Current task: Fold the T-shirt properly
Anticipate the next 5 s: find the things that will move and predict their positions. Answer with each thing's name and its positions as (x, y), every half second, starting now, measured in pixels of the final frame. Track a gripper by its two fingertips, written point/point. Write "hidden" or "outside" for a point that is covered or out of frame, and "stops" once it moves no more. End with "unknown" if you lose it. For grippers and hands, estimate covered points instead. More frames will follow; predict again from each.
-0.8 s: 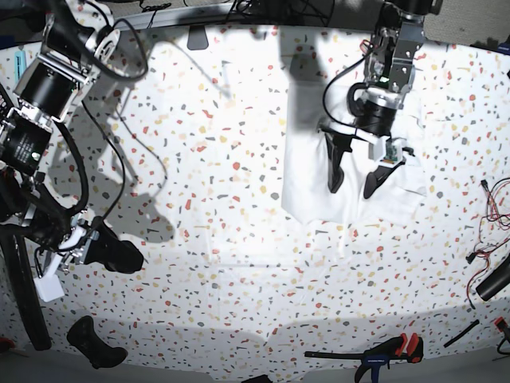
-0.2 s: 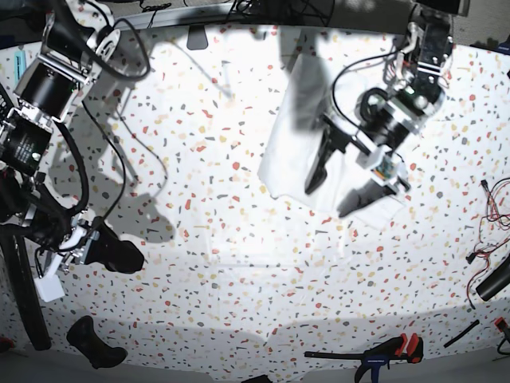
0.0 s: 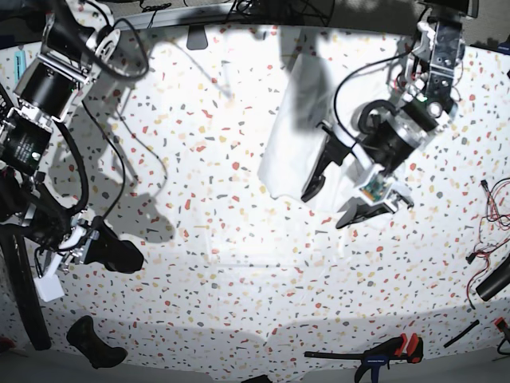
white T-shirt: (339, 144) (339, 144) (339, 144) (336, 150) (328, 163) (316, 174) (286, 175) stops
robot's left gripper: (328, 219)/(300, 193) (388, 201)/(353, 182) (431, 112)/(397, 103) (432, 136)/(403, 128) (399, 175)/(371, 165) (381, 192)/(353, 181) (360, 222)/(332, 209) (394, 250)/(360, 241) (465, 109)/(436, 100) (432, 11)/outside outside
robot's right gripper: (136, 278)/(127, 281) (200, 274)/(188, 280) (293, 252)/(280, 262) (292, 222)/(280, 231) (286, 224)/(274, 233) (218, 250)/(205, 255) (159, 251)/(147, 254) (131, 258)/(119, 261) (94, 137)/(81, 143) outside outside

